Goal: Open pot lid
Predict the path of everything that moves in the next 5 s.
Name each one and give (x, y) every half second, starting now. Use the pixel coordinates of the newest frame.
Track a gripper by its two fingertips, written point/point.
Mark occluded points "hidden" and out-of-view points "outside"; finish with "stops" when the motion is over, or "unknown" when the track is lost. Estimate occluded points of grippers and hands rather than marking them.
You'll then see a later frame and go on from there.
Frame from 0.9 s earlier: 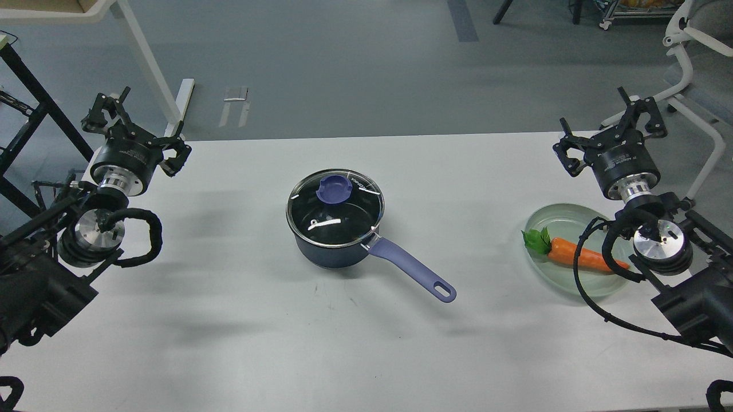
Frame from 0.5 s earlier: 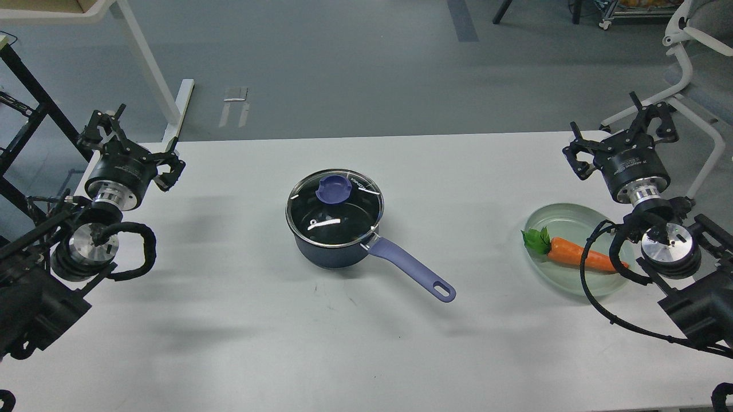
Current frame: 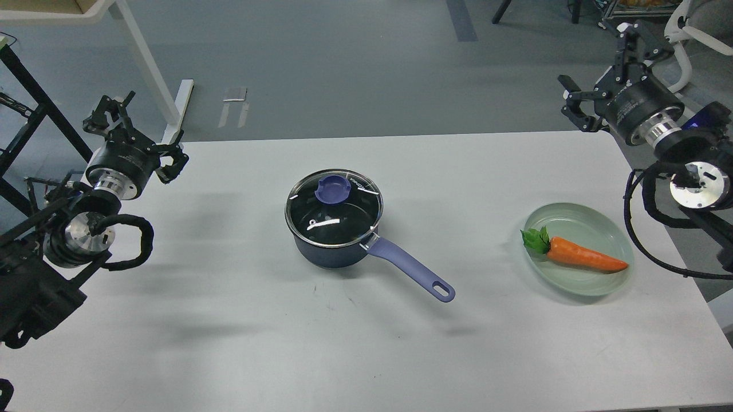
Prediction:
robot's left gripper: (127, 96)/(172, 130) (145, 87)/(189, 123) (125, 76)/(171, 114) (130, 69)/(176, 108) (132, 43)/(177, 87) (119, 17)/(165, 65) (138, 1)/(176, 53) (289, 38)/(278, 76) (368, 177)/(336, 158) (358, 202)/(329, 173) (350, 205)/(322, 176)
robot's right gripper: (609, 26)/(566, 75) (443, 93)/(468, 116) (397, 214)/(432, 195) (381, 266)/(408, 243) (385, 279)/(401, 263) (386, 275)/(399, 261) (388, 273)/(396, 265) stops

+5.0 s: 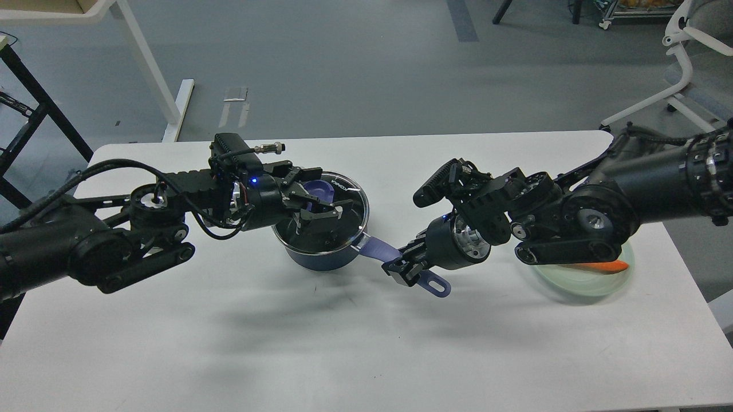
glass lid with blue knob: (321, 212) (320, 211) (318, 210) (294, 186) (172, 209) (148, 265) stops
dark blue saucepan: (334, 229) (334, 228) (334, 228) (334, 228) (336, 227) (337, 225) (338, 226) (348, 227) stops
robot's left gripper: (350, 206)/(321, 176) (338, 213)/(311, 182) (336, 204)/(319, 185) (319, 174)/(305, 159) (177, 197)/(160, 184) (162, 254)/(143, 241) (162, 252)/(130, 233) (148, 202)/(108, 195) (141, 157)/(101, 155) (128, 79)/(115, 113) (139, 65)/(160, 109)
robot's right gripper: (387, 268)/(395, 259) (386, 266)/(394, 257) (385, 266)/(393, 257) (386, 266)/(394, 257) (388, 270)/(397, 261) (389, 265)/(397, 256) (388, 266)/(396, 257) (400, 271)/(414, 257) (388, 229)/(420, 206) (438, 66)/(467, 81) (574, 31)/(546, 81)

